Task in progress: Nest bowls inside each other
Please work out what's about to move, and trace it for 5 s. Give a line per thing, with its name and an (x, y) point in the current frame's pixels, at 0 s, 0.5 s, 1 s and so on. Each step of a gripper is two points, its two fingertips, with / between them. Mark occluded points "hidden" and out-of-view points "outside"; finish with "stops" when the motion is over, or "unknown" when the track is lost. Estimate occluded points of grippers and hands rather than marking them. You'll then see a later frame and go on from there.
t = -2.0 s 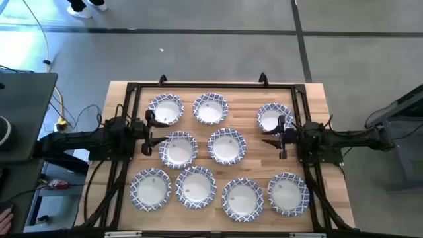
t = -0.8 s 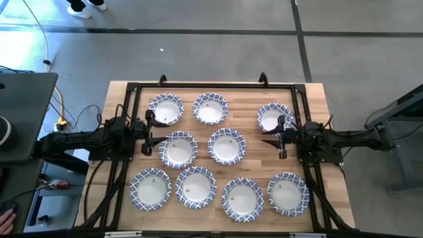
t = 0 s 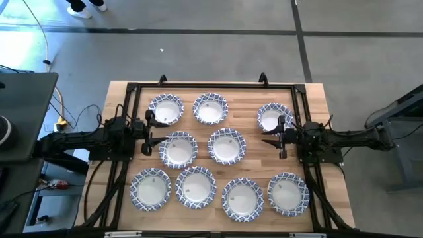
robot's left gripper: (170, 126)/(169, 137) (170, 126)/(169, 137) (170, 126)/(169, 137) (169, 123)/(170, 134) (169, 123)/(169, 132) (169, 121)/(169, 131) (168, 118)/(169, 128) (167, 116)/(168, 126) (170, 123)/(170, 131) stops
robot's right gripper: (262, 140)/(261, 134) (262, 140)/(261, 134) (262, 140)/(261, 134) (262, 140)/(261, 134) (261, 140)/(261, 135) (261, 139)/(261, 133) (262, 138)/(261, 133) (262, 135)/(262, 132) (264, 131)/(264, 126) (266, 126)/(266, 120) (267, 102)/(271, 101)

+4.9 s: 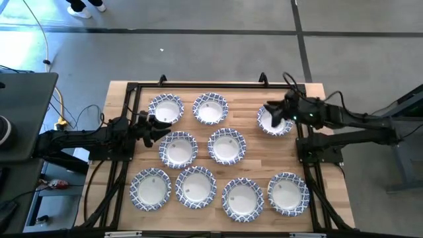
robot's right gripper: (264, 105)/(267, 102) (278, 107)/(283, 107) (281, 111)/(286, 111) (272, 121)/(277, 119) (264, 129)/(267, 125) (263, 132)/(267, 129) (255, 128)/(259, 125) (269, 108)/(273, 108) (273, 105)/(275, 104) (272, 99)/(274, 97) (272, 95)/(270, 91)

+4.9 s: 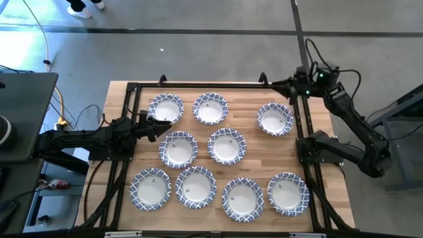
robot's right gripper: (270, 88)/(271, 86) (274, 74)/(274, 69) (272, 72)/(272, 66) (268, 61)/(269, 57) (268, 77)/(270, 77) (278, 96)/(281, 97) (284, 105)/(288, 107) (294, 114)/(298, 116) (296, 116)/(301, 118) (292, 124)/(297, 126) (290, 126)/(295, 127)

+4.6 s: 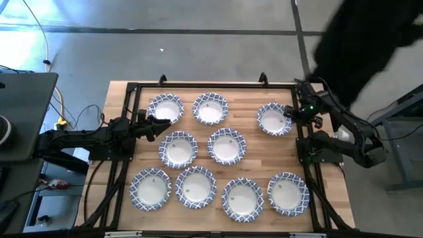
blue-patterned white paper bowl: (275, 119) (274, 117) (274, 115) (272, 112) (270, 109) (268, 106) stops
robot's right gripper: (292, 124)/(296, 126) (290, 126)/(295, 128) (289, 130)/(294, 131) (281, 126)/(285, 127) (276, 124)/(280, 125) (272, 120)/(276, 121) (271, 120)/(276, 122) (273, 118)/(278, 122) (275, 120)/(281, 126) (273, 116)/(278, 123) (275, 117)/(277, 120)

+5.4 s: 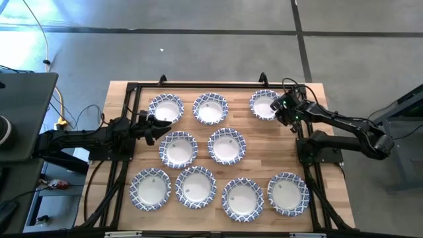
blue-patterned white paper bowl: (266, 105) (264, 105) (262, 105) (259, 104) (256, 103) (254, 101) (252, 99) (248, 100) (240, 111) (234, 128) (229, 142)
robot's right gripper: (275, 117)/(277, 119) (276, 117)/(277, 118) (274, 117)/(275, 117) (271, 115)/(272, 115) (269, 112)/(269, 112) (268, 108)/(268, 108) (269, 104)/(269, 104) (263, 107)/(263, 107) (257, 116)/(257, 116) (252, 132)/(252, 132) (246, 144)/(246, 144)

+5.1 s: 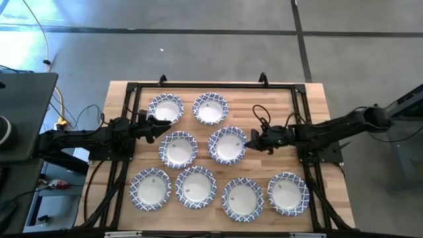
robot's left gripper: (171, 122)/(172, 126) (171, 123)/(172, 126) (171, 123)/(172, 126) (171, 122)/(172, 126) (172, 124)/(171, 128) (162, 112)/(166, 119) (149, 111)/(155, 111) (146, 102)/(153, 100) (150, 101)/(157, 100) (144, 103)/(152, 104) (144, 109)/(152, 109)
robot's right gripper: (245, 145)/(245, 145) (242, 146)/(243, 147) (242, 146)/(246, 149) (238, 142)/(242, 145) (234, 130)/(234, 129) (235, 122)/(235, 119) (237, 112)/(236, 110) (237, 114)/(236, 113) (236, 118)/(235, 116) stops

